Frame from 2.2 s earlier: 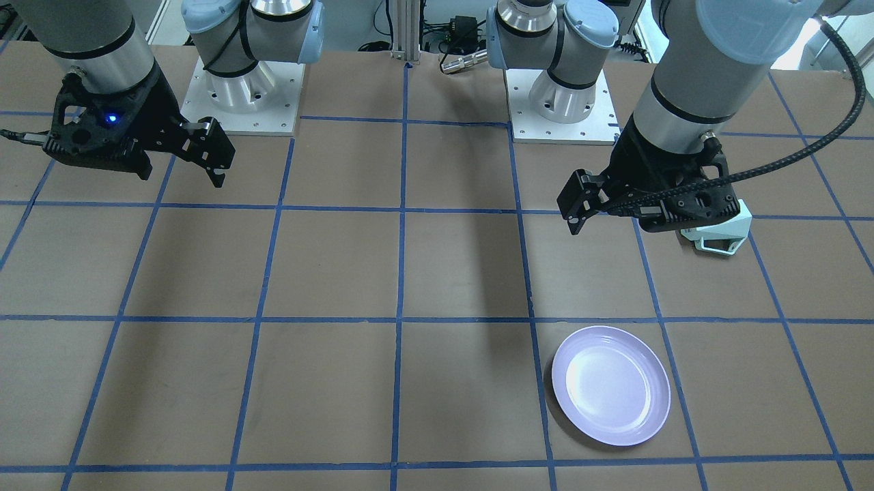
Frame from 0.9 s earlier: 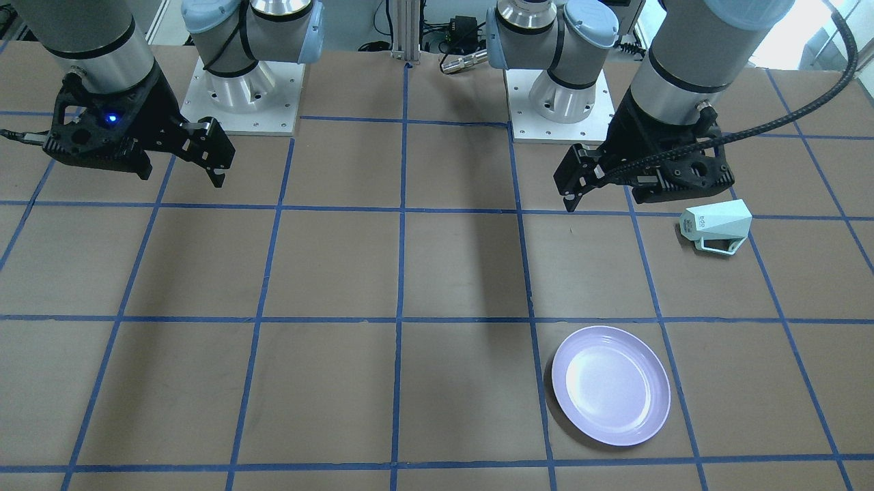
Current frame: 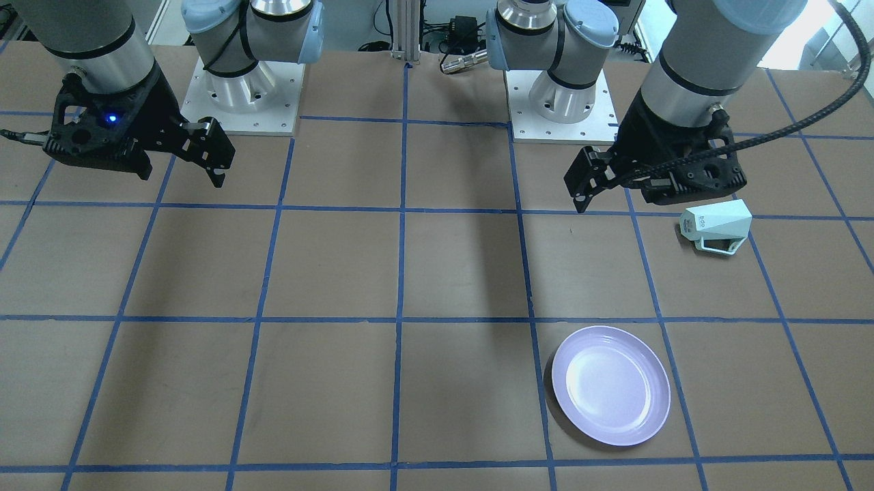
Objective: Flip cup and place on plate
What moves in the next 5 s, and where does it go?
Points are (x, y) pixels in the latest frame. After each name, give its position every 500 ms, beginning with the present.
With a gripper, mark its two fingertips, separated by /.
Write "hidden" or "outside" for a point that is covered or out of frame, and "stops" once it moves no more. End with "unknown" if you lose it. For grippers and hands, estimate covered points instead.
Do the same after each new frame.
robot's left gripper: (641, 198)/(579, 207) (699, 204)/(642, 219) (761, 198)/(710, 215) (825, 195)/(778, 206) (828, 205)/(792, 207) (806, 211)/(780, 211) (783, 215)/(762, 215) (766, 219)/(749, 218) (751, 219)/(736, 216) (736, 217)/(722, 215) (727, 222)/(715, 219)

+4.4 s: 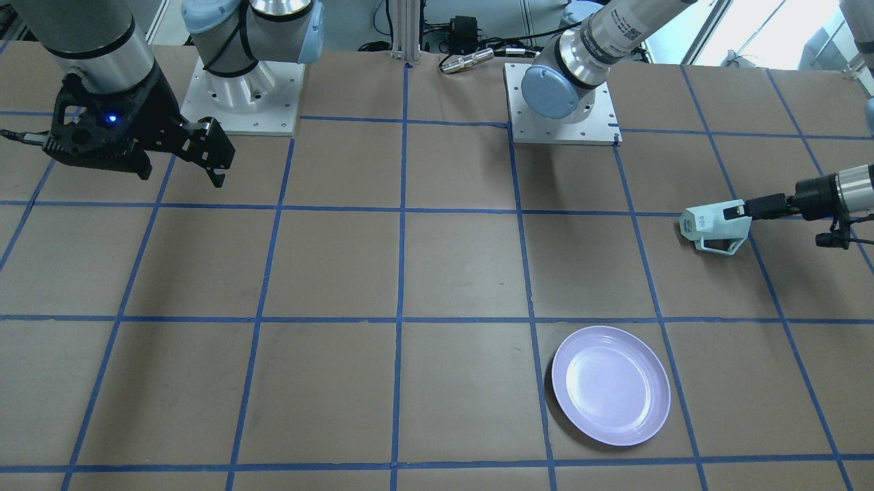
mint green faceted cup: (717, 226) (719, 226) (721, 226) (725, 228) (758, 246) (791, 265) (812, 285) (779, 317) (738, 343) (688, 362) (654, 377)
robot's left gripper: (739, 218)/(724, 215) (730, 221)/(717, 218) (720, 223)/(714, 222) (734, 224)/(731, 224) (769, 231)/(767, 231) (787, 244)/(784, 245) (802, 276)/(796, 276) (759, 311)/(752, 312) (704, 333)/(698, 334) (661, 350)/(655, 351) (630, 364)/(624, 365)

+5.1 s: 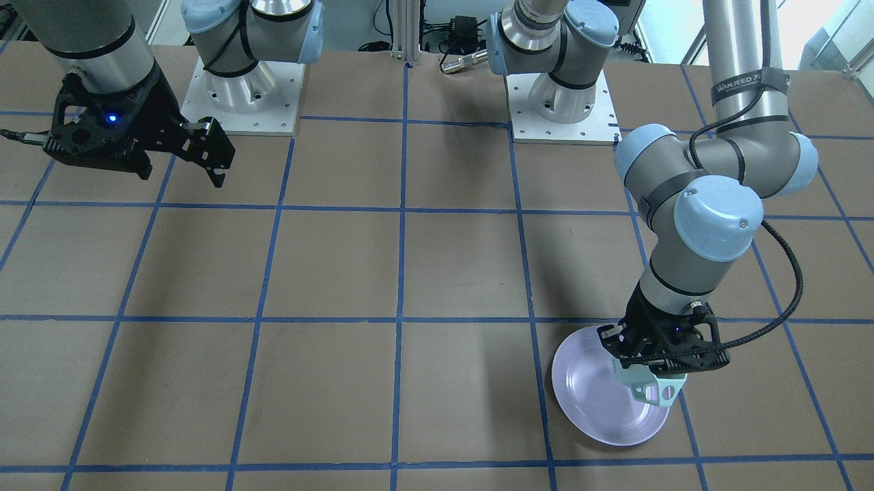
robot's left gripper: (627, 367)/(621, 368) (620, 375)/(615, 376) (617, 375)/(611, 376) (627, 371)/(599, 374) (635, 362)/(578, 366) (649, 335)/(586, 338) (653, 284)/(588, 287) (645, 245)/(580, 247) (640, 226)/(577, 227) stops

